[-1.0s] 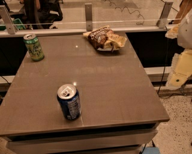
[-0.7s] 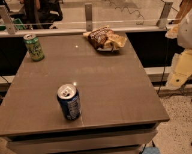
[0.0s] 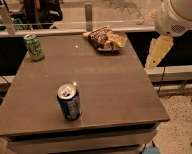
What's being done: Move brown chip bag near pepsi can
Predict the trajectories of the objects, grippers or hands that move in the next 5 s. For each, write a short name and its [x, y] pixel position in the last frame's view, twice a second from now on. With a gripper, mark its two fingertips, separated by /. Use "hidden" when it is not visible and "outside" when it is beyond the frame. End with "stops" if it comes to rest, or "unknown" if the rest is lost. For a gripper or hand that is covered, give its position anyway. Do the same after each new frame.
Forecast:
brown chip bag: [106, 39] [106, 39] [106, 39] [106, 39] [106, 39] [105, 39] [105, 38] [106, 39] [108, 42] [113, 51] [114, 65]
robot gripper: [148, 67]/[147, 17] [143, 68]/[144, 19] [127, 71]/[131, 28] [117, 63]/[123, 28] [106, 56]/[115, 28] [99, 49]/[109, 30] [102, 45]/[107, 33] [105, 42]/[108, 35] [108, 38]/[110, 32] [114, 45]/[116, 39] [120, 59]/[121, 52]

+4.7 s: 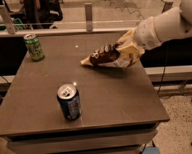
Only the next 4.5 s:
brown chip bag: [114, 55] [114, 70] [111, 82] [106, 89] [101, 93] [98, 94] [96, 95] [96, 95] stops
blue pepsi can: [69, 102] [69, 102] [69, 103] [68, 105] [65, 110] [64, 112] [63, 114] stops
robot gripper: [116, 49]/[118, 43] [122, 64]/[122, 57] [121, 75]/[121, 68] [118, 84]/[117, 76] [113, 89]/[112, 82] [109, 94]/[108, 85] [106, 98]/[103, 90] [114, 105]/[110, 79] [122, 111]/[116, 67] [128, 115]/[120, 60]

